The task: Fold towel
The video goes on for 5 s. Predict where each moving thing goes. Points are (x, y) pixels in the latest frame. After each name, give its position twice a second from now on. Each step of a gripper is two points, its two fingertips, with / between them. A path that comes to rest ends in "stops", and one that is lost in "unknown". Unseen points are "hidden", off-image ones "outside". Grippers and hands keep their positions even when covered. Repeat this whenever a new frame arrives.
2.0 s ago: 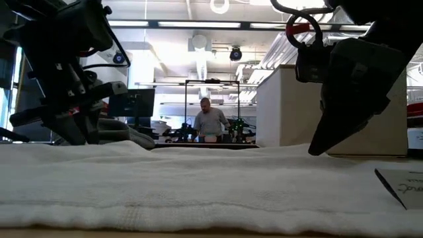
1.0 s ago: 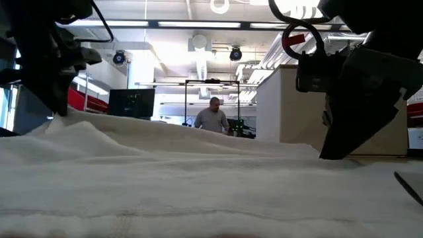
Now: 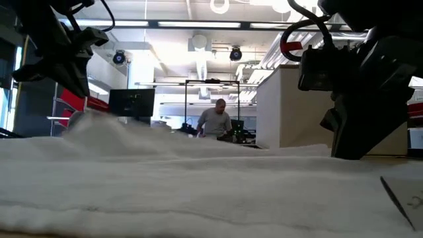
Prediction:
left gripper: (82, 99)/(89, 97) (80, 114)/(90, 112) (79, 129)/(91, 127) (79, 138)/(92, 137) (66, 141)/(80, 140) (44, 144)/(62, 143) (46, 145)/(61, 143) (47, 145)/(61, 144) (40, 136)/(50, 135) (27, 131)/(34, 130) (22, 136)/(31, 136)

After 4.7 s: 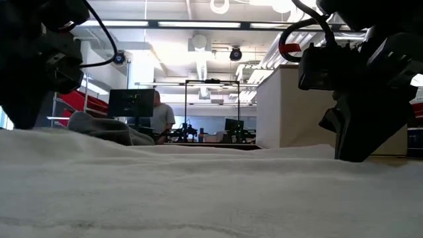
left gripper: (21, 132)/(28, 131) (23, 140)/(32, 139) (21, 145)/(33, 144) (14, 146)/(30, 145) (14, 144)/(27, 142) (14, 133)/(23, 132) (36, 117)/(43, 112) (63, 100)/(70, 91) (89, 82)/(96, 69) (121, 85)/(125, 73) (117, 115)/(124, 113)

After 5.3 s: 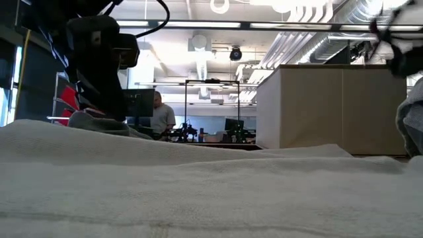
white towel: (204, 188) (204, 188) (197, 182) (197, 182) (197, 182) (197, 182) (208, 192) stops
dark grey checked towel: (412, 120) (412, 120) (398, 135) (403, 138) (391, 137) stops
left gripper: (116, 121)/(124, 121) (116, 121)/(124, 121) (116, 122)/(124, 121) (92, 125)/(98, 123) (81, 65)/(95, 63) (36, 130)/(43, 130) (9, 147)/(9, 147) (75, 87)/(80, 87) (95, 80)/(100, 78) (85, 104)/(91, 103) (71, 125)/(81, 126)
right gripper: outside outside (413, 147)/(422, 149) (406, 149)/(418, 150) (360, 71)/(366, 72) (339, 145)/(346, 149) (415, 158)/(416, 158) (356, 104)/(360, 105) (317, 130)/(325, 131) (318, 150)/(329, 153) (319, 153)/(331, 156)

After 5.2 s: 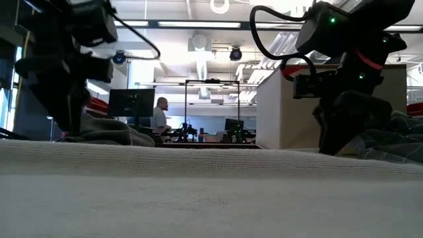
white towel: (207, 192) (207, 192) (211, 184) (214, 170) (217, 157) (216, 155) (211, 171) (211, 170) (207, 167) (202, 164) (202, 164)
left gripper: (65, 133)/(77, 135) (53, 152)/(67, 152) (72, 140)/(77, 140) (44, 131)/(48, 131) (17, 122)/(19, 121) (0, 119)/(1, 119) (0, 126)/(0, 126) (21, 137)/(32, 139) (13, 132)/(18, 131) (34, 109)/(41, 108) outside
right gripper: (319, 153)/(331, 156) (319, 153)/(331, 156) (304, 120)/(309, 122) (349, 115)/(353, 117) (395, 111)/(397, 112) (422, 112)/(422, 113) (422, 122)/(422, 122) (359, 133)/(369, 134) (324, 127)/(334, 127) (323, 100)/(334, 101) (335, 126)/(354, 128)

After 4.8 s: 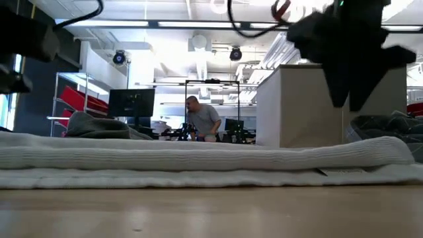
white towel: (202, 164) (202, 164) (208, 157) (211, 139) (176, 136) (165, 151) (165, 152) (165, 152) (165, 153) stops
left gripper: outside outside outside (0, 142)/(1, 141) (63, 145)/(74, 143) (63, 145)/(74, 143) (37, 94)/(48, 91) (84, 121)/(93, 120) (115, 138)/(123, 137) (120, 139)/(128, 138) (126, 139)/(134, 139)
right gripper: (338, 107)/(355, 111) (332, 153)/(354, 153) (337, 124)/(344, 123) (271, 56)/(280, 53) (169, 20)/(178, 24) (126, 48)/(144, 71) (208, 2)/(223, 30) (218, 81)/(228, 93) (226, 130)/(234, 132) (234, 133)/(243, 135) (242, 137)/(251, 138)

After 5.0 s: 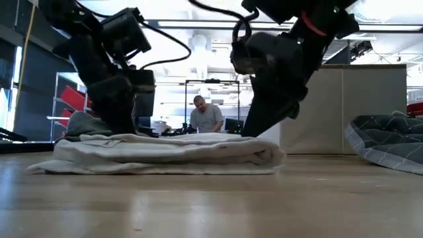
white towel: (167, 155) (169, 155) (185, 152) (208, 148) (210, 146) (210, 146) (210, 146) (210, 146) (210, 146) (210, 146) hidden
dark grey checked towel: (391, 139) (391, 139) (391, 139) (391, 139) (391, 139) (391, 139) (391, 139) (391, 139) (388, 143) (316, 126) (258, 112)
left gripper: (126, 139)/(134, 139) (151, 77)/(157, 75) (169, 133)/(176, 132) (196, 143)/(201, 142) (192, 94)/(198, 93) (168, 46)/(173, 44) (160, 42)/(165, 40) (159, 44)/(164, 42) (159, 46)/(164, 44) (127, 64)/(132, 62) (126, 63)/(132, 61)
right gripper: (242, 137)/(251, 138) (268, 32)/(274, 34) outside outside outside outside outside outside outside outside outside

